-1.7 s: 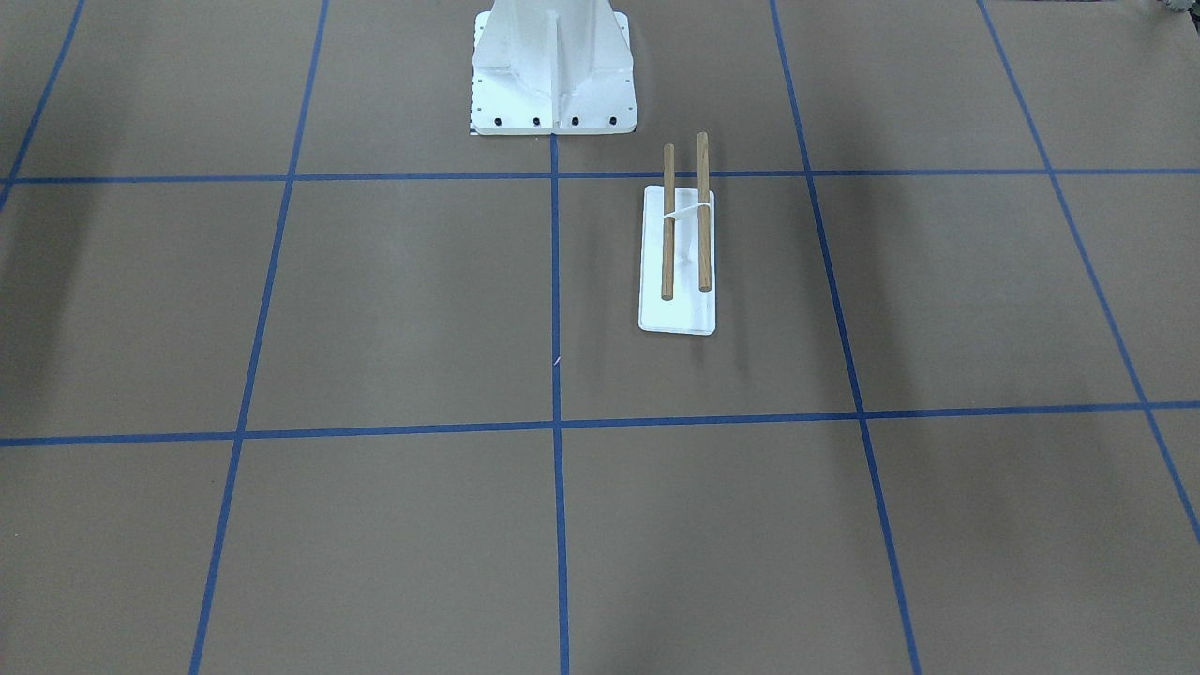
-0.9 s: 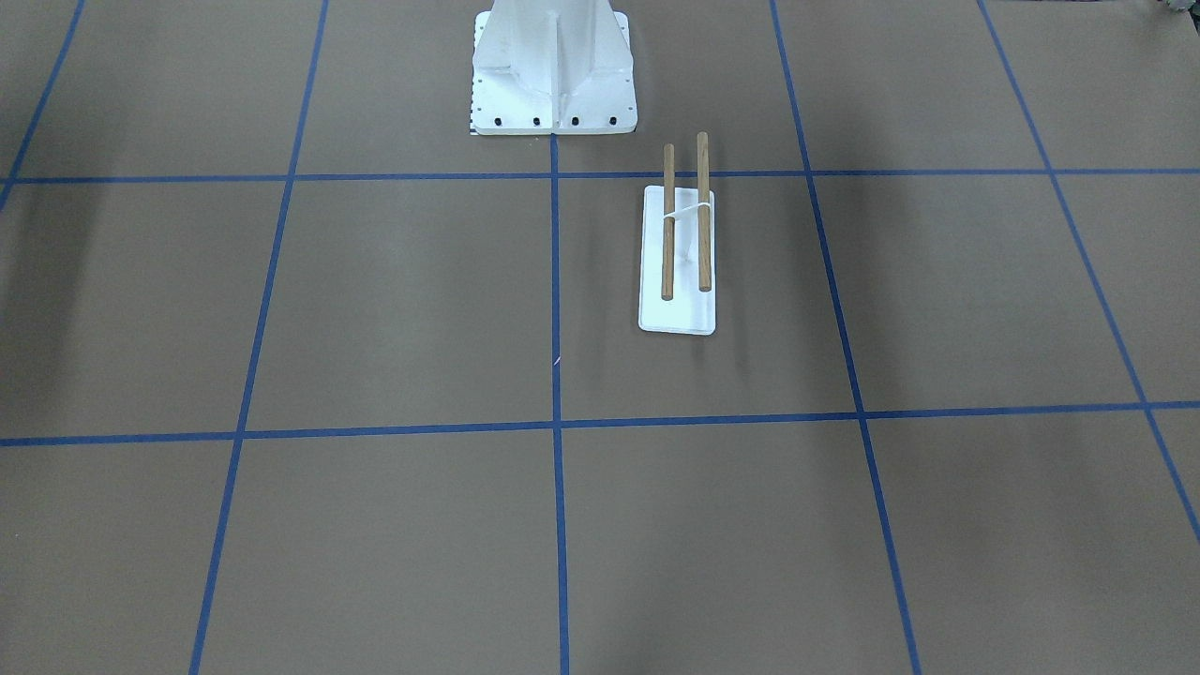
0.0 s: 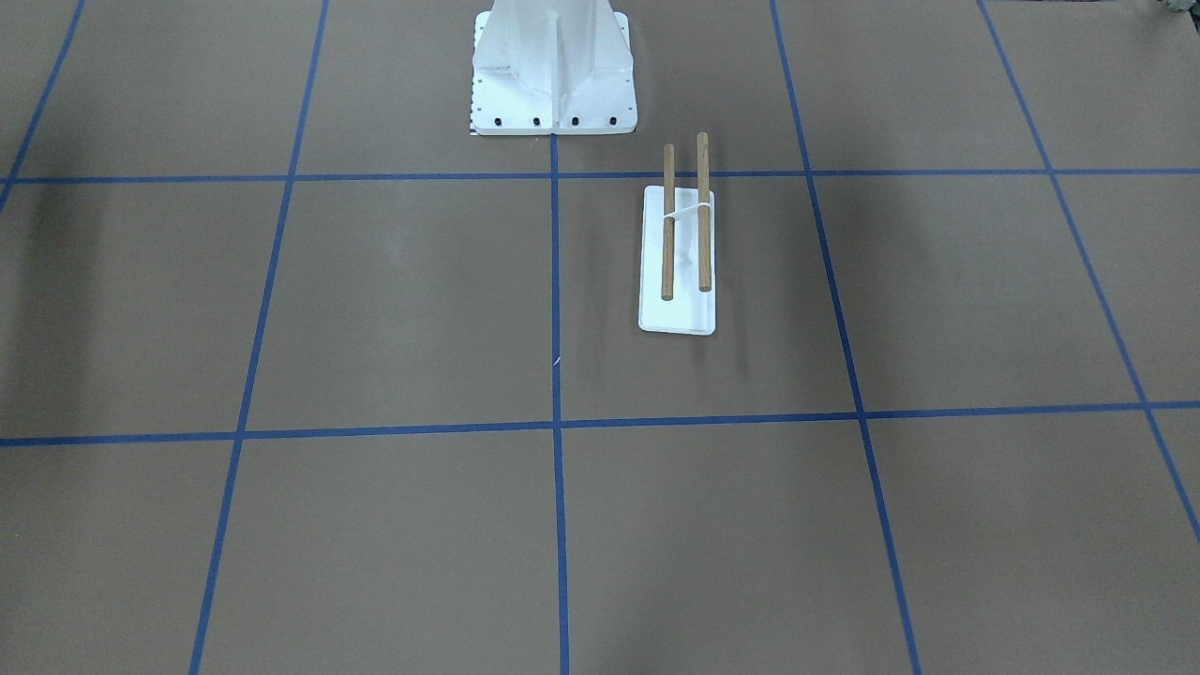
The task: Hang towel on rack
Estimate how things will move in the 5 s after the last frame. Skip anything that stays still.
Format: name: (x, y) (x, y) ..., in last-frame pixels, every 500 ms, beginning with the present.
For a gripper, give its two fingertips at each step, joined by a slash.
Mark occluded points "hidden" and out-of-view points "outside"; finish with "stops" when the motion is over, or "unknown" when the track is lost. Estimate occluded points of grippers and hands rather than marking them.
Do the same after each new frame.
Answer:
gray towel: hidden hidden hidden hidden hidden hidden hidden hidden hidden (71, 496) (212, 425)
robot's left gripper: outside outside outside outside outside outside outside outside outside outside outside/(1180, 312)
robot's right gripper: outside outside outside outside outside outside outside outside outside outside (152, 376)/(150, 377)

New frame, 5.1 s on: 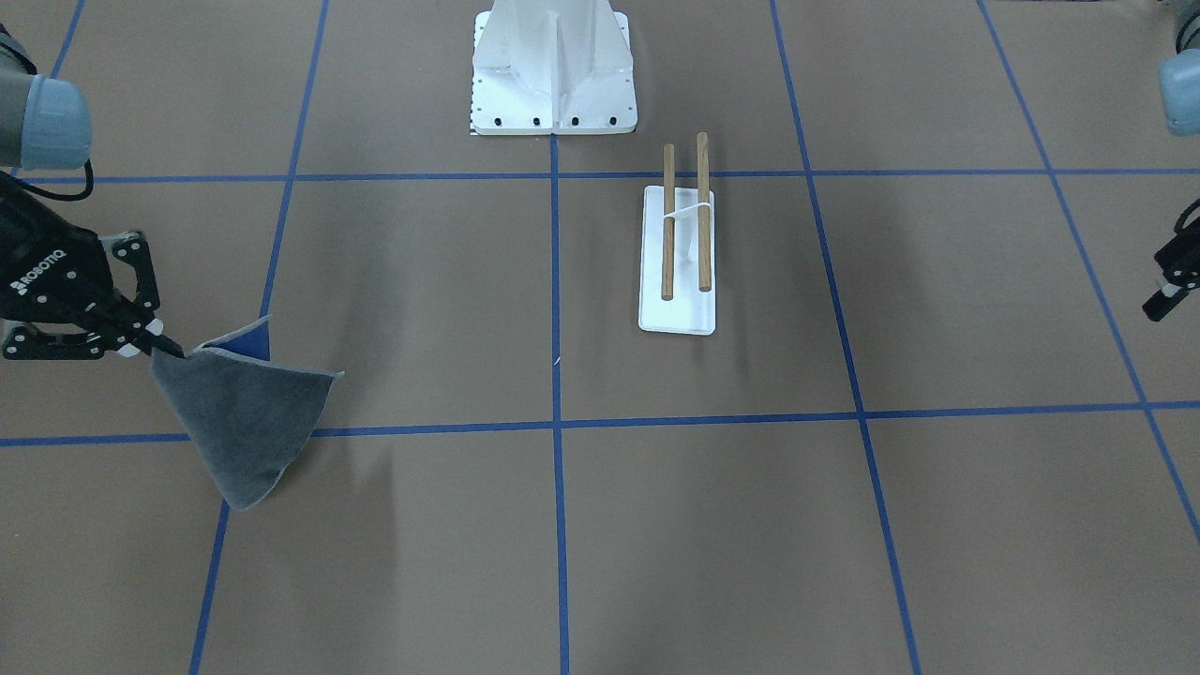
gray towel: (244, 409) (350, 361) (457, 313) (529, 280) (553, 273) (550, 279) (543, 281) (537, 284) stops
robot's left gripper: outside/(1152, 319) (1038, 362)/(970, 350) (841, 356)/(783, 366) (733, 330)/(679, 350) (672, 290)/(620, 311) (629, 262)/(579, 285) (618, 246)/(576, 274) (614, 252)/(584, 289) (604, 249)/(581, 290) (600, 244)/(578, 285) (598, 234)/(576, 274)
robot's right gripper: (179, 360)/(177, 361) (345, 288)/(344, 290) (459, 241)/(458, 242) (530, 206)/(529, 208) (544, 203)/(543, 204) (555, 202)/(554, 203) (524, 224)/(523, 225) (517, 219)/(516, 220) (531, 203)/(529, 204) (530, 203)/(528, 204) (518, 204)/(516, 205)

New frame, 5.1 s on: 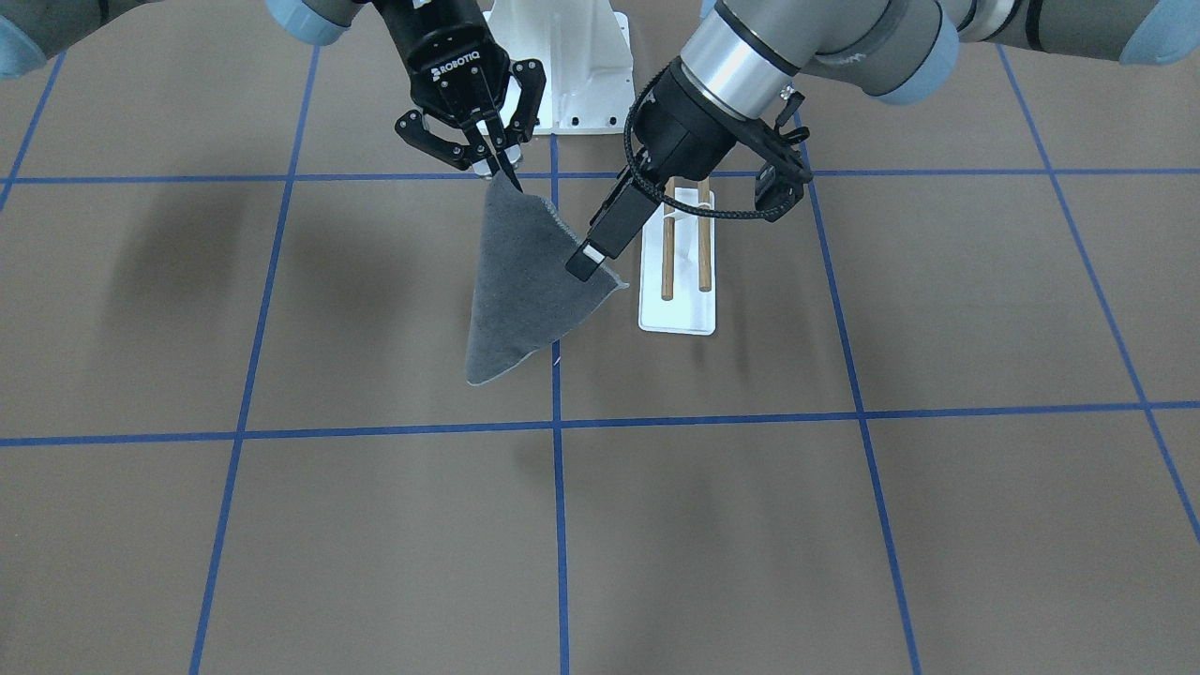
gray towel: (529, 281) (531, 278) (542, 279) (576, 291) (614, 296) (658, 284) (701, 271) (682, 249) (675, 239) (693, 252) (702, 261)
robot's left gripper: (598, 234)/(575, 273) (590, 232)/(570, 272) (576, 252)/(568, 266) (580, 267)/(580, 267) (634, 310)/(634, 310) (706, 331)/(705, 332) (702, 252)/(701, 253) (656, 199)/(655, 199) (699, 202)/(698, 202) (761, 237)/(760, 237) (780, 266)/(768, 259)
robot's right gripper: (518, 202)/(516, 203) (524, 191)/(522, 192) (526, 191)/(524, 192) (539, 182)/(534, 185) (570, 123)/(495, 171) (539, 175)/(456, 218) (412, 311)/(320, 332) (302, 388)/(203, 408) (217, 406)/(109, 432) (138, 410)/(22, 443) (102, 420)/outside

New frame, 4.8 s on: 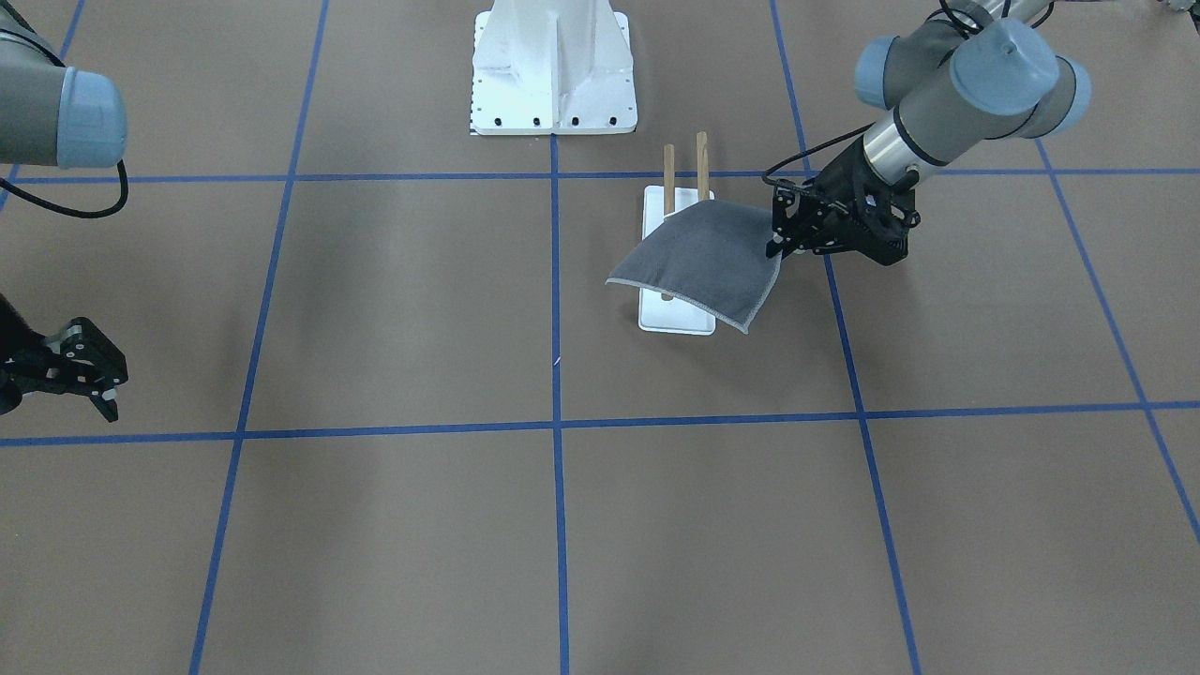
robot's left gripper: (772, 256)/(769, 255) (820, 290)/(778, 270) (986, 359)/(916, 336) outside/(1173, 334) outside outside outside stops
robot's right gripper: (109, 417)/outside (84, 423)/outside outside outside outside outside stops

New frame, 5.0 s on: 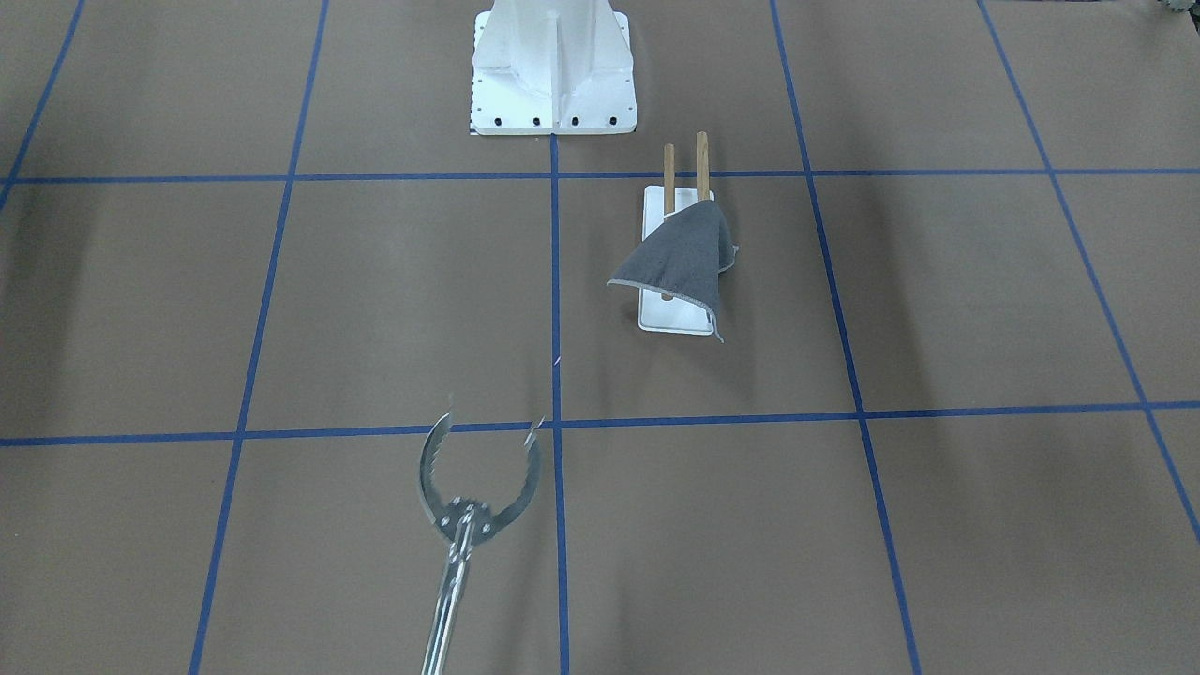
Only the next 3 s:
gray towel: (682, 261) (682, 261) (566, 262) (175, 266) hidden hidden (0, 326)
metal reacher grabber tool: (463, 540) (516, 492) (553, 458) hidden hidden hidden hidden

